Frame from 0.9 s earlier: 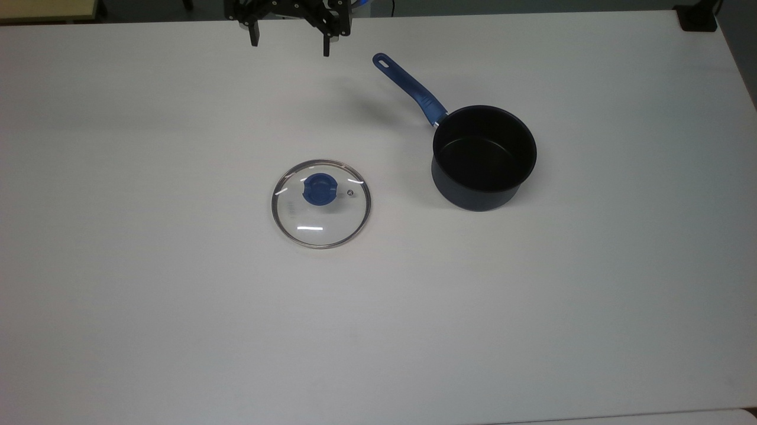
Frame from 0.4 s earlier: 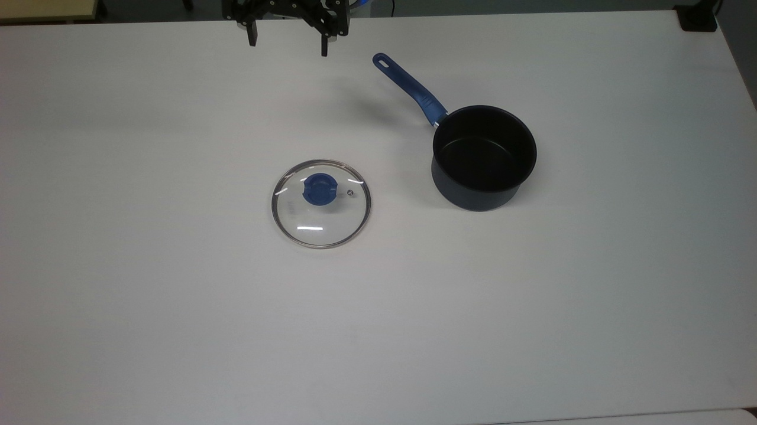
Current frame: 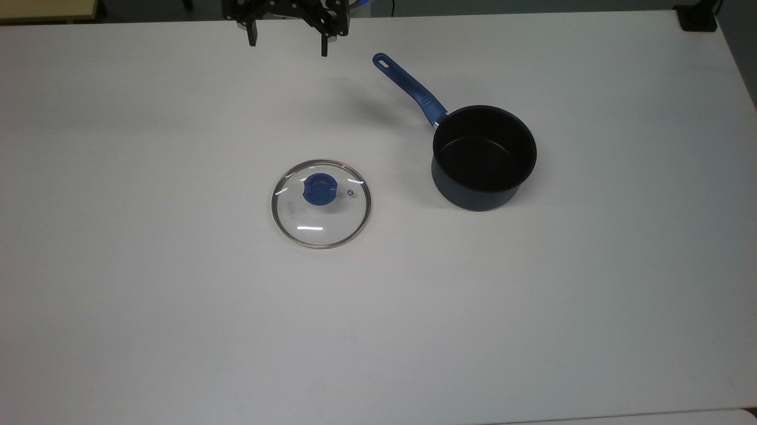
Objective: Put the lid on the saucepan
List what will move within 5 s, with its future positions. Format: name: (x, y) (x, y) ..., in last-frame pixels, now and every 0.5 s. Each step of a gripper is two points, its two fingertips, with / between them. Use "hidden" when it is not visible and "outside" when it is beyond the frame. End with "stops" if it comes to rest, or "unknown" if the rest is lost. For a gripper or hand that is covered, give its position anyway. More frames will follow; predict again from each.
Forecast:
glass lid with blue knob: (322, 203) (322, 203) (322, 203) (322, 203) (324, 204) (325, 202) (342, 182) (443, 148) (492, 143) (487, 151) (485, 149)
gripper: (257, 41)/(322, 50) (251, 67)/(315, 76) (254, 125)/(313, 131) (277, 164)/(332, 167) (304, 190)/(351, 190) (310, 196)/(343, 196) (312, 171)/(349, 173) (426, 134)/(464, 134) (491, 123)/(526, 121) (478, 136)/(512, 135) (471, 133)/(517, 134)

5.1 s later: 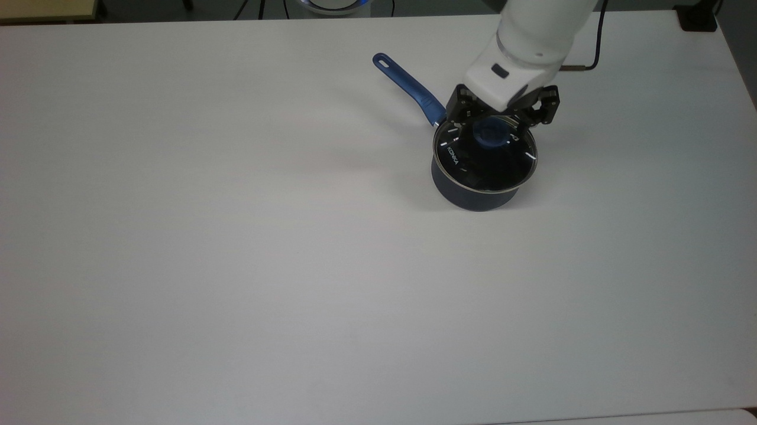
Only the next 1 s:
gripper: (467, 131)/(521, 132) (411, 108)/(470, 116) (288, 63)/(354, 71)

